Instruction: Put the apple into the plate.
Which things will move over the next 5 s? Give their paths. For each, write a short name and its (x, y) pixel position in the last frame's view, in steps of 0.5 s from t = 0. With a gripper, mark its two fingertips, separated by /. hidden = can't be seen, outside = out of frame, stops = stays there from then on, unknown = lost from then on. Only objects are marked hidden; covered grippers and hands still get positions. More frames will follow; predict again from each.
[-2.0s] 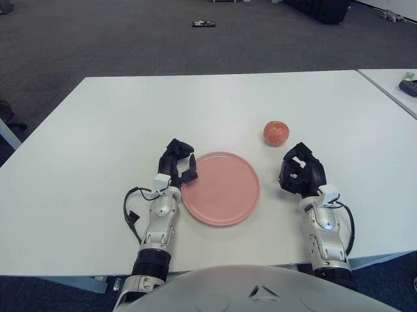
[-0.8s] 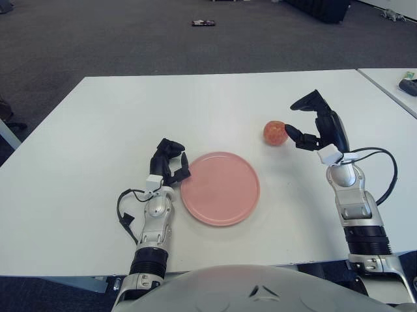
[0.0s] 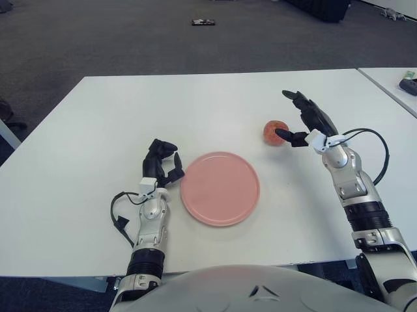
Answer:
red apple: (276, 133) (276, 133) (276, 133) (276, 133) (275, 131) (275, 131) (275, 132) (276, 134) (277, 134) (278, 130) (278, 123)
left gripper: (177, 153)/(177, 148) (173, 154)/(174, 150) (171, 154)/(171, 150) (168, 155)/(169, 151) stops
right gripper: (276, 130)/(283, 92) (270, 134)/(277, 94) (266, 139)/(273, 102) (263, 146)/(270, 110) (261, 142)/(269, 107) (259, 141)/(265, 111) (261, 141)/(262, 120) (264, 142)/(264, 124) (266, 144)/(265, 124) (268, 141)/(266, 118) (267, 134)/(267, 109)

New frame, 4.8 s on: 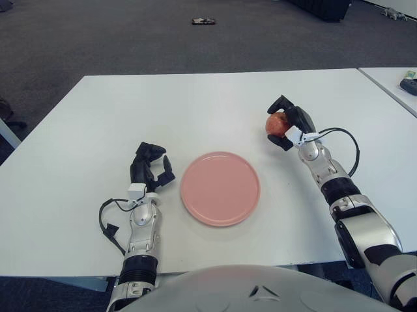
red apple: (279, 125) (276, 120) (261, 129) (249, 142) (241, 154) (237, 166) (235, 174) (233, 179) (228, 186) (225, 187) (223, 185)
right gripper: (268, 136)/(268, 112) (265, 131)/(266, 105) (253, 144)/(247, 114) (246, 159)/(233, 130) (241, 172)/(224, 144) (239, 185)/(219, 158) (236, 194)/(217, 166) (233, 201)/(215, 169) (232, 207)/(210, 171) (229, 209)/(208, 163) (227, 207)/(207, 150)

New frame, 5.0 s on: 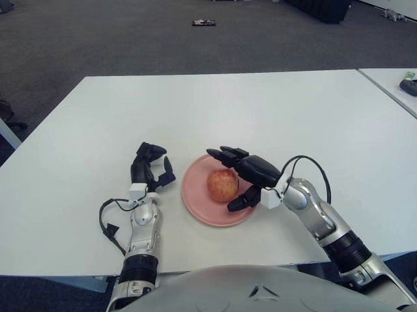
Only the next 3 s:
right gripper: (227, 207)/(207, 150) (231, 198)/(214, 134) (240, 170)/(238, 114) (260, 152)/(251, 124) (270, 144)/(262, 134) (267, 149)/(267, 144) (266, 152)/(268, 149)

